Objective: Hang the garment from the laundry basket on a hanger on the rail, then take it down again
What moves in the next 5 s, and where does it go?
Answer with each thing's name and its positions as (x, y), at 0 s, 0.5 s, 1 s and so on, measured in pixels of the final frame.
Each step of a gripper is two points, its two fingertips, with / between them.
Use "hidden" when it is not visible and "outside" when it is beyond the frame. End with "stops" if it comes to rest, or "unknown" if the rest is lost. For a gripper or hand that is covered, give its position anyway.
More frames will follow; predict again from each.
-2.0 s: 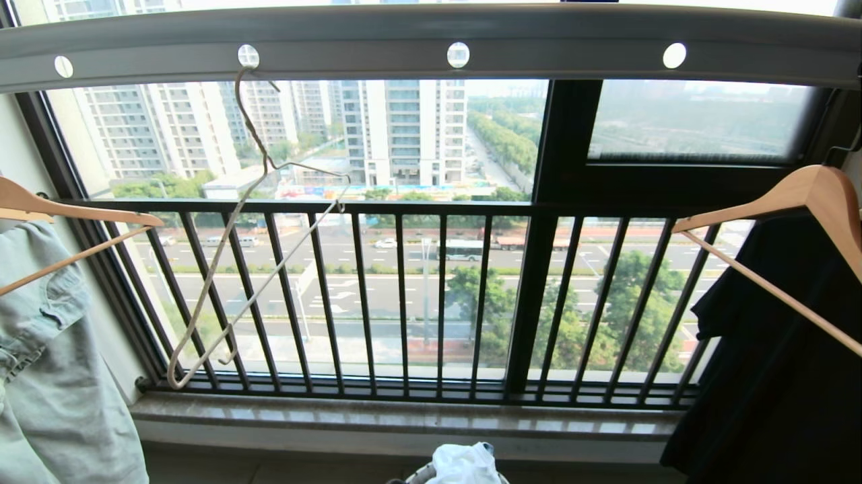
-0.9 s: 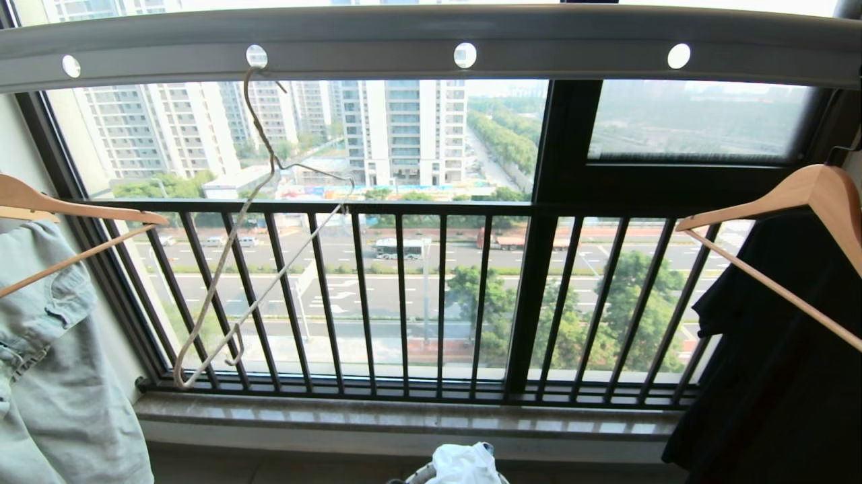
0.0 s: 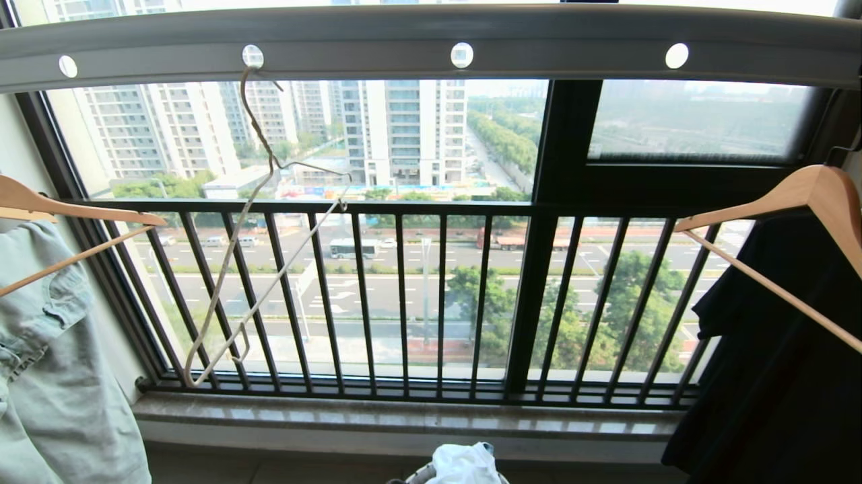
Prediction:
robot's left gripper: outside outside outside outside outside outside outside outside (3, 232)/(5, 233) (142, 213)/(145, 213) (197, 209)/(201, 210)

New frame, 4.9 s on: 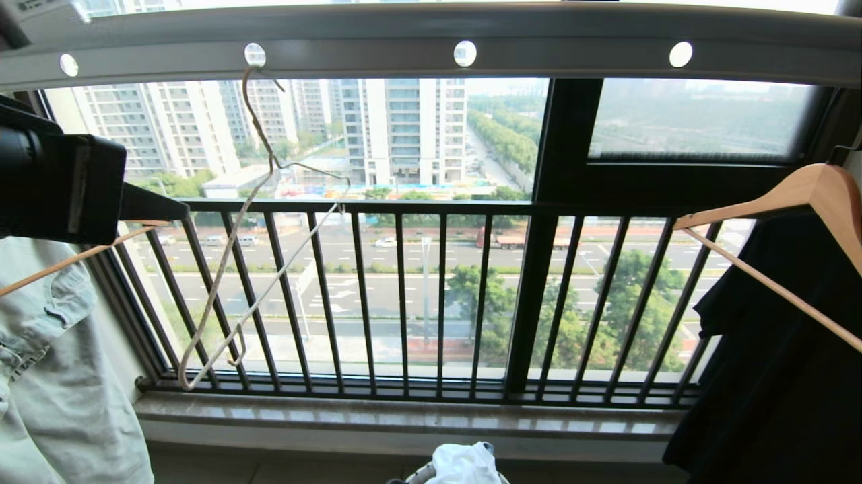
cream wire hanger: (257, 239) (249, 240) (249, 240) (244, 241) (249, 240) (251, 241) (256, 239) (279, 212) (278, 201) (237, 220) (212, 256)
robot's left gripper: (185, 207)/(188, 208) (206, 207)/(240, 211) (185, 204)/(263, 216) (207, 209)/(297, 219) (222, 221)/(313, 228) (234, 227)/(323, 229) (258, 228)/(309, 228) (279, 225)/(285, 224) (276, 219)/(283, 219) (239, 227)/(246, 227) (195, 279)/(201, 281)

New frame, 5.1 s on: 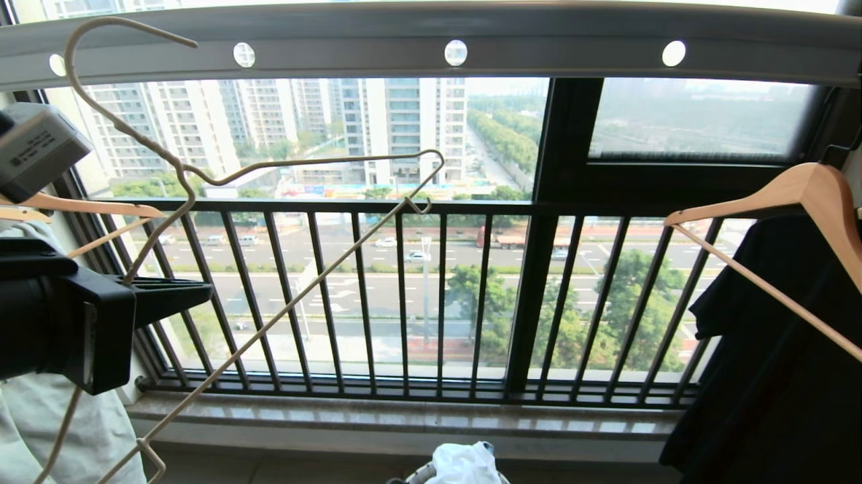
cream wire hanger: (209, 266) (259, 328) (294, 357) (318, 369) (328, 378) (324, 375) (323, 375) (338, 387) (339, 391) stops
robot's left gripper: (203, 283)/(209, 286) (235, 339)/(240, 344) (275, 363)/(278, 367) (292, 377)/(295, 382) (301, 384)/(304, 389) (304, 378)/(307, 381) (302, 377)/(305, 380) (315, 393)/(318, 396) (318, 401)/(321, 404) stops

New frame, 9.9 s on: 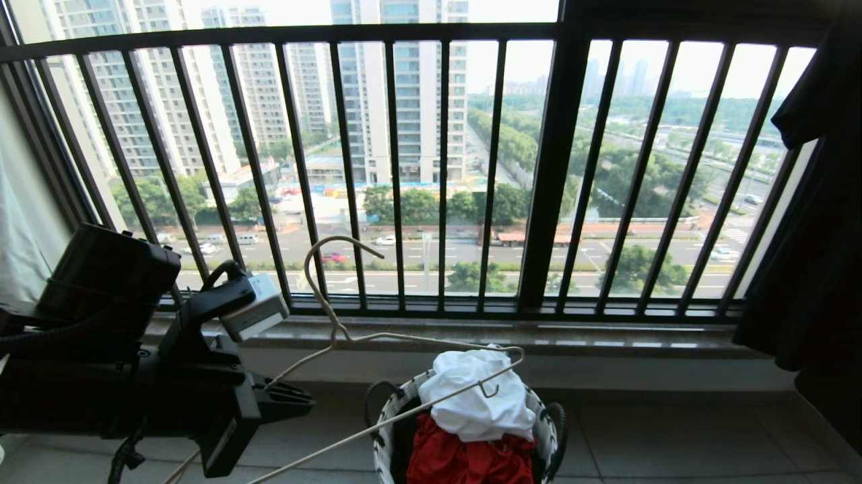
cream wire hanger: (338, 389) (340, 393) (340, 393) (338, 392) (335, 391) (332, 390) (330, 391) (329, 389) (327, 389) (317, 356) (288, 318)
robot's left gripper: (311, 397)/(313, 402) (311, 401)/(313, 405) (312, 401)/(314, 406) (311, 398)/(313, 402) (310, 398)/(312, 402) (309, 400)/(311, 405) (309, 403)/(311, 407) (309, 401)/(311, 406) (310, 401)/(312, 406) (316, 368)/(319, 371) (290, 333)/(293, 336)

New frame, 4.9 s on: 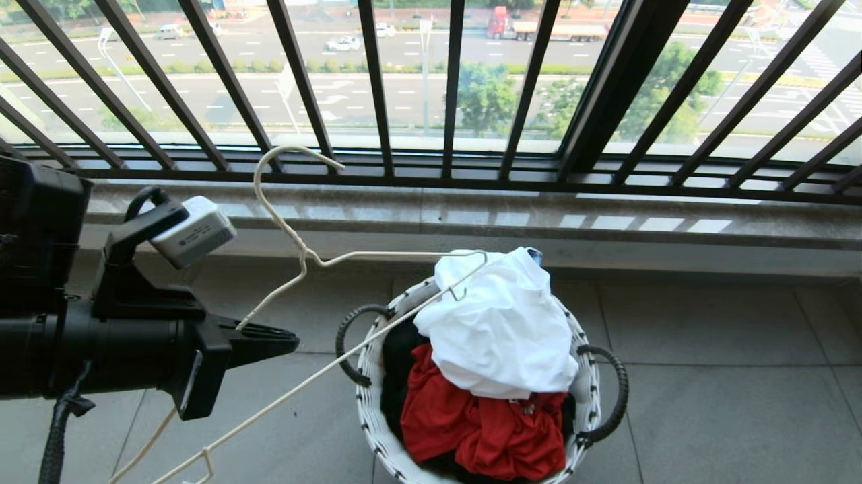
cream wire hanger: (292, 321) (262, 295) (260, 293) (259, 293) (259, 292) (262, 301) (269, 312) (265, 311) (250, 302) (241, 296) (238, 292)
robot's left gripper: (295, 338)/(298, 342) (265, 315)/(269, 319) (262, 315)/(266, 319) (267, 307)/(271, 311) (268, 305)/(273, 308) (272, 313)/(276, 316) (288, 332)/(292, 336) (274, 322)/(279, 325) (262, 313)/(266, 317) (248, 301)/(253, 304) (247, 299)/(252, 303)
robot's right gripper: outside outside outside (705, 348)/(706, 348) (521, 315)/(522, 314) (505, 331)/(512, 328) (494, 318)/(534, 303) (480, 335)/(528, 312) (487, 337)/(517, 322) (486, 345)/(488, 344) (484, 344)/(486, 343)

